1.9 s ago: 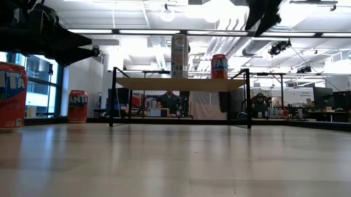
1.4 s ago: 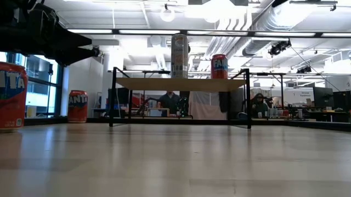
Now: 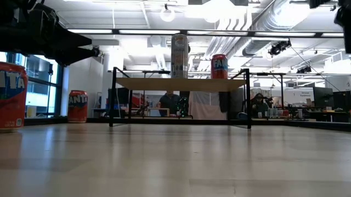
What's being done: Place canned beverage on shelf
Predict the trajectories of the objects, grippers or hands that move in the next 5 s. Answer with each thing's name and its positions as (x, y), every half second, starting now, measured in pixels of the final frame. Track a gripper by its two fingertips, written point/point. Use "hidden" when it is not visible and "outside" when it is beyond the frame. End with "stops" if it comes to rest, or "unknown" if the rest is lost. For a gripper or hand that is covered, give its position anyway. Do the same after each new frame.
robot's right gripper: outside (333, 45)/(344, 52) (336, 53)/(344, 57) outside outside outside outside outside (342, 86)/outside (337, 86)/outside (330, 86)/outside

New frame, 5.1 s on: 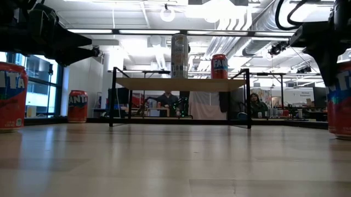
orange Fanta can: (348, 100) (336, 91) (269, 32) (232, 31) (217, 35) (217, 38) (219, 48) (226, 58) stops
robot's right gripper: (332, 86)/outside (327, 78)/outside (263, 14)/(276, 30) (224, 18)/(227, 24) (223, 28)/(223, 36) (223, 29)/(221, 37) (227, 46)/(225, 53) (229, 50)/(229, 57) (227, 51)/(227, 57) (230, 48)/(231, 54) (235, 45)/(237, 50)

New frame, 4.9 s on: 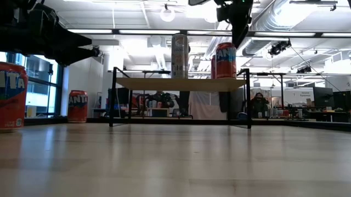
robot's right gripper: (234, 45)/(236, 49) (237, 48)/(240, 49) (231, 48)/(236, 48) (217, 40)/(221, 38) (210, 37)/(213, 38) (221, 50)/(222, 46) (228, 49)/(229, 44) (239, 37)/(244, 32) (232, 17)/(239, 19) outside (166, 23)/(185, 20)

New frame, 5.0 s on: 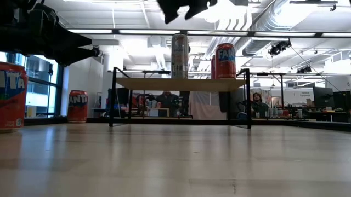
robot's right gripper: (166, 23)/(185, 20) (169, 45)/(191, 46) (172, 61)/(195, 63) (164, 32)/(185, 39) outside/(175, 3) (169, 7)/(173, 14) (174, 25)/(179, 29) (178, 31)/(183, 35) (174, 39)/(179, 44) (174, 38)/(178, 43) (179, 36)/(182, 41)

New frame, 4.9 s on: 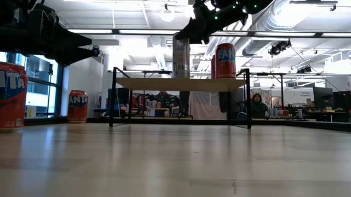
tall slim silver can: (181, 56) (188, 54) (190, 54) (193, 54) (196, 55) (197, 56) (199, 56) stops
robot's right gripper: (177, 37)/(180, 42) (184, 35)/(187, 39) (191, 30)/(194, 36) (191, 35)/(194, 40) (191, 36)/(194, 41) (192, 38)/(195, 43) (193, 39)/(196, 44) (193, 41)/(197, 46) stops

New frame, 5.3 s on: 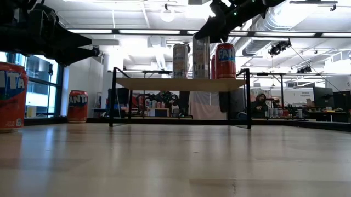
robot's right gripper: (195, 38)/(199, 44) (195, 38)/(199, 44) (194, 36)/(197, 42) (195, 38)/(198, 44) (194, 36)/(198, 43) (192, 34)/(197, 40) (191, 20)/(195, 28) (179, 10)/(186, 18) (170, 26)/(180, 31) (173, 33)/(185, 39) (173, 36)/(186, 43)

